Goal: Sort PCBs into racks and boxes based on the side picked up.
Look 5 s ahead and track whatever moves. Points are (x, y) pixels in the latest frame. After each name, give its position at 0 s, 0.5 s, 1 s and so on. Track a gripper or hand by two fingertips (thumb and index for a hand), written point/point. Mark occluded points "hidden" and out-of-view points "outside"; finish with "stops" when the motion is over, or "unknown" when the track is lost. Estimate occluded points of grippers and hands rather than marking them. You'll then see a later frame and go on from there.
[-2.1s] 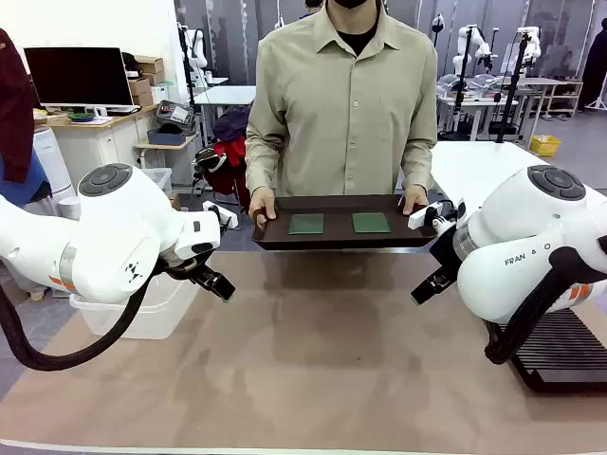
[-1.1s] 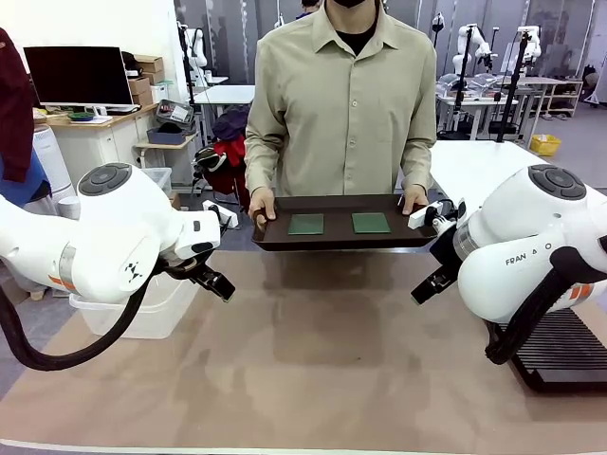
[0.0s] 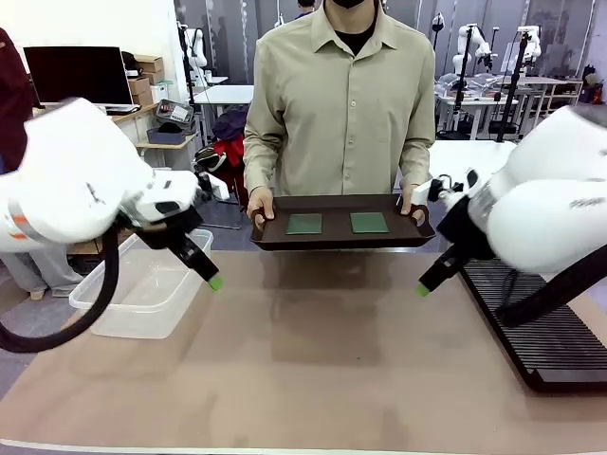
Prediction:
robot's left gripper: (218, 286)/(199, 265) (195, 228)/(180, 208) (184, 215)/(169, 194) (186, 216)/(171, 195) (176, 201)/(164, 178) (158, 177)/(149, 151) (145, 168)/(134, 144) (146, 162)/(134, 140) stops
robot's right gripper: (449, 270)/(423, 292) (510, 205)/(488, 223) (532, 183)/(509, 197) (529, 184)/(506, 199) (549, 169)/(531, 184) (574, 140)/(557, 156) (583, 136)/(566, 152) stops

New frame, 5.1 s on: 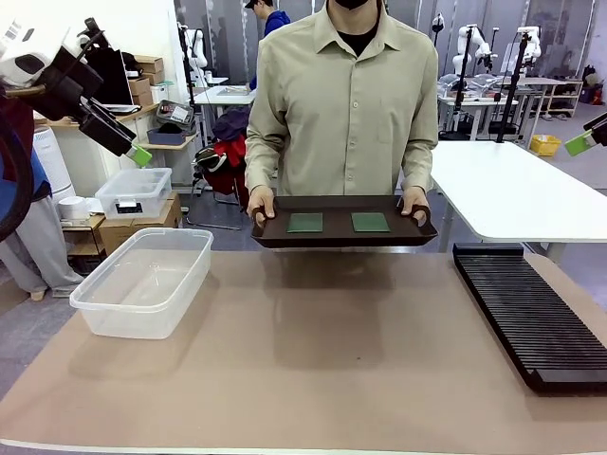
green circuit board: (305, 223) (303, 225) (302, 215) (271, 158) (234, 151) (214, 173) (215, 172) (220, 177) (221, 179) stops
hand on the left: (271, 215)/(261, 222) (309, 195)/(271, 201) (313, 210)/(284, 212) (275, 152)/(265, 162) (239, 142)/(233, 155) (225, 166)/(211, 175) (226, 165)/(211, 173) (232, 169)/(215, 173) stops
hand on the right: (404, 213)/(418, 218) (401, 211)/(416, 216) (398, 208)/(414, 212) (402, 206)/(418, 212) (404, 204)/(420, 210) (399, 203)/(415, 208) (396, 204)/(411, 209) (396, 208)/(411, 213) (398, 209)/(413, 215) stops
robot's left gripper: (146, 162)/(133, 140) (146, 162)/(133, 140) (146, 162)/(133, 140) (146, 162)/(133, 140) (146, 162)/(133, 140) (146, 162)/(133, 140) (150, 166)/(138, 148) (147, 152)/(132, 157) (159, 151)/(144, 170) (162, 150)/(145, 170) (192, 159)/(174, 193)

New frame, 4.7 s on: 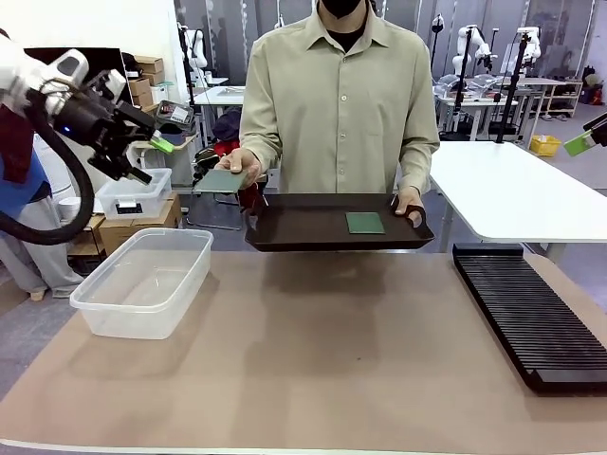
robot's left gripper: (172, 154)/(152, 182) (204, 153)/(188, 189) (208, 143)/(199, 181) (215, 153)/(207, 190) (220, 158)/(213, 192) (224, 173)/(222, 180) (223, 175)/(222, 179) stops

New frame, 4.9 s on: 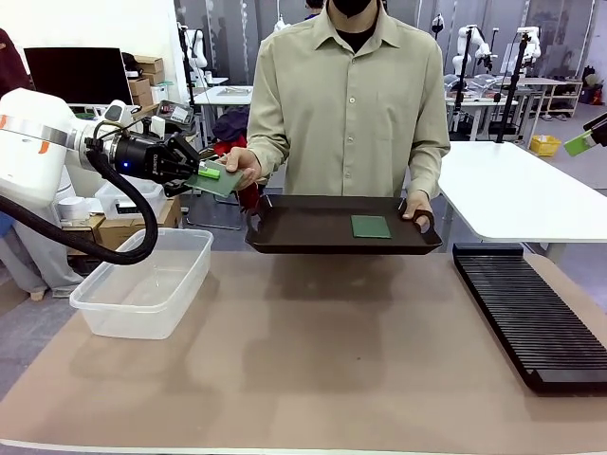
green circuit board: (214, 178) (214, 178) (214, 178) (204, 186) (160, 201) (151, 233) (158, 253) (163, 268) (166, 276) (165, 280) (163, 286)
green circuit board: (371, 227) (363, 224) (358, 220) (370, 220) (372, 218) (371, 218) (372, 220) stops
dark brown tray: (343, 226) (335, 223) (331, 220) (344, 220) (346, 217) (344, 217) (345, 219) (346, 219) stops
hand on the left: (230, 170)/(223, 174) (253, 211)/(243, 216) (253, 216)/(244, 222) (265, 215)/(257, 219) (269, 211)/(260, 215) (268, 211)/(259, 216) (268, 212)/(260, 217) (270, 212)/(262, 217) stops
hand on the right: (406, 216)/(421, 223) (399, 214)/(413, 220) (394, 209)/(408, 214) (406, 210)/(421, 215) (406, 209)/(421, 214) (405, 209)/(420, 213) (406, 211)/(421, 216) stops
robot's left gripper: (219, 178)/(219, 179) (219, 178)/(219, 179) (219, 178)/(219, 179) (216, 182)/(216, 183) (161, 203)/(161, 203) (152, 229)/(151, 229) (160, 252)/(159, 252) (165, 270)/(164, 271) (169, 278)/(168, 278) (169, 285)/(168, 285) (175, 285)/(161, 287)

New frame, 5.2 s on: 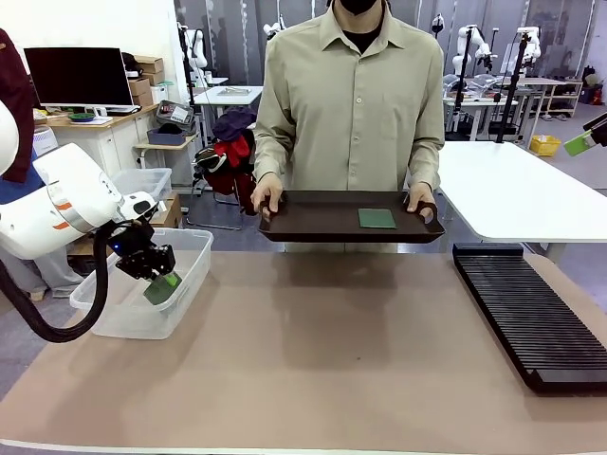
green circuit board: (162, 288) (158, 301) stops
hand on the left: (274, 209)/(266, 214) (275, 210)/(267, 215) (275, 211)/(267, 216) (276, 211)/(267, 216) (276, 211)/(267, 216) (276, 211)/(268, 216) (276, 212)/(268, 217) (277, 212)/(268, 217) (276, 212)/(268, 217) (276, 212)/(267, 216) (303, 198)/(273, 203)
robot's left gripper: (176, 283)/(156, 287) (173, 272)/(143, 278) (166, 259)/(135, 264) (164, 250)/(132, 253) (164, 250)/(133, 253) (164, 251)/(134, 255) (149, 226)/(131, 227) (169, 174)/(157, 163) (174, 163)/(169, 146) (172, 162)/(168, 146) (173, 157)/(167, 142)

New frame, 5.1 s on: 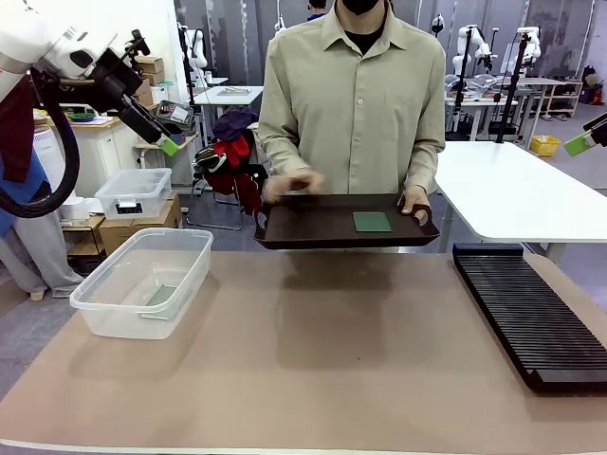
green circuit board: (372, 222) (370, 220) (375, 220) (370, 214) (342, 183) (285, 160) (242, 163) (227, 169) (236, 164) (234, 164) (230, 162)
hand on the left: (317, 191)/(276, 197) (374, 204)/(347, 218) (377, 212)/(354, 223) (364, 200)/(353, 211) (330, 174)/(327, 183) (278, 154)/(281, 164) (246, 155)/(251, 166) (238, 160)/(237, 170) (251, 155)/(242, 163) (252, 155)/(245, 164) (248, 154)/(234, 157)
hand on the right: (405, 211)/(420, 217) (401, 210)/(417, 215) (400, 210)/(417, 215) (404, 210)/(421, 215) (410, 207)/(426, 213) (406, 204)/(422, 210) (398, 204)/(415, 209) (394, 206)/(410, 211) (401, 210)/(417, 215) (406, 212)/(422, 217) (407, 211)/(423, 217)
robot's left gripper: (174, 154)/(168, 139) (176, 140)/(171, 126) (174, 136)/(169, 122) (174, 136)/(169, 122) (174, 136)/(169, 122) (174, 136)/(169, 122) (174, 136)/(169, 122) (174, 136)/(169, 122) (174, 136)/(169, 122) (175, 155)/(164, 164) (181, 146)/(170, 166)

